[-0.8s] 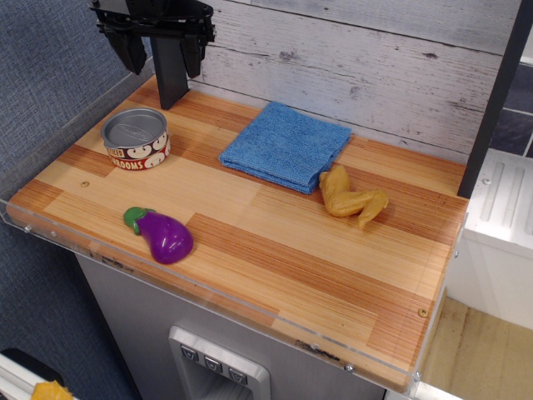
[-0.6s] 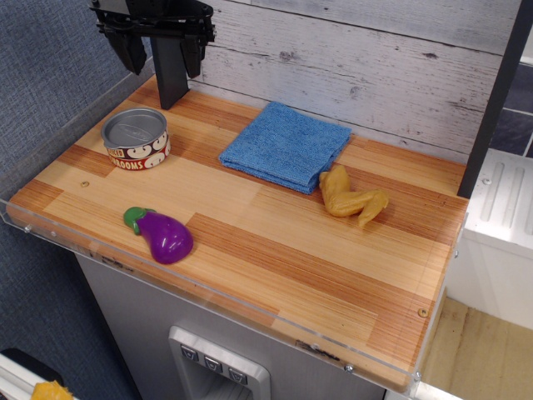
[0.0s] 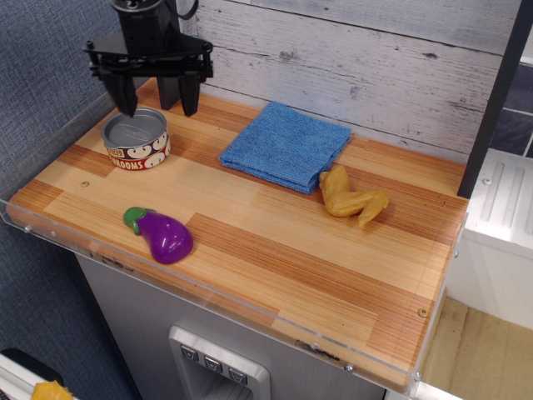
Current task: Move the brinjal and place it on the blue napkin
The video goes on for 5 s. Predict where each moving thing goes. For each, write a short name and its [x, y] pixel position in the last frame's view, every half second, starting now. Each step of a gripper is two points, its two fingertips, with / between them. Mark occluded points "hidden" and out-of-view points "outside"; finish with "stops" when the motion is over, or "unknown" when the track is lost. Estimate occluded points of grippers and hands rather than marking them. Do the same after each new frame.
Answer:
purple toy eggplant: [161, 234] [161, 234] [161, 234] [161, 234] [162, 233] [164, 233] [163, 228] [169, 212] [205, 153] [240, 118] [268, 119]
black robot gripper: [130, 115]/[190, 115] [88, 168]/[159, 156] [92, 212]/[154, 184] [114, 227]/[172, 198] [130, 240]/[185, 211] [147, 252]/[198, 223] [149, 249]/[198, 223] [155, 231]/[201, 209] [194, 174]/[232, 148] [231, 139]/[264, 113] [260, 139]/[291, 114]

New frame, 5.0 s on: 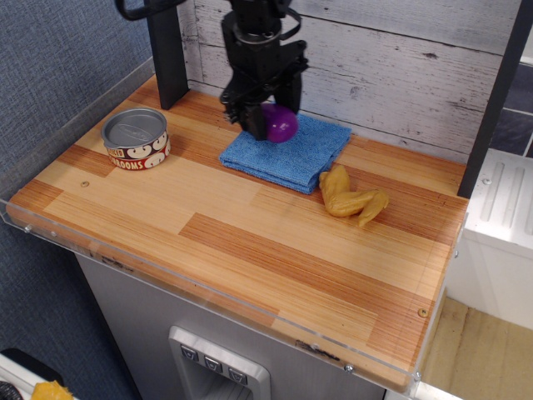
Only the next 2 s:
purple toy eggplant: [268, 119] [285, 139] [288, 147] stops
black robot gripper: [260, 139]/[291, 114] [276, 158]/[310, 135] [275, 157]/[315, 133] [257, 135]/[306, 112] [239, 124]/[301, 105]

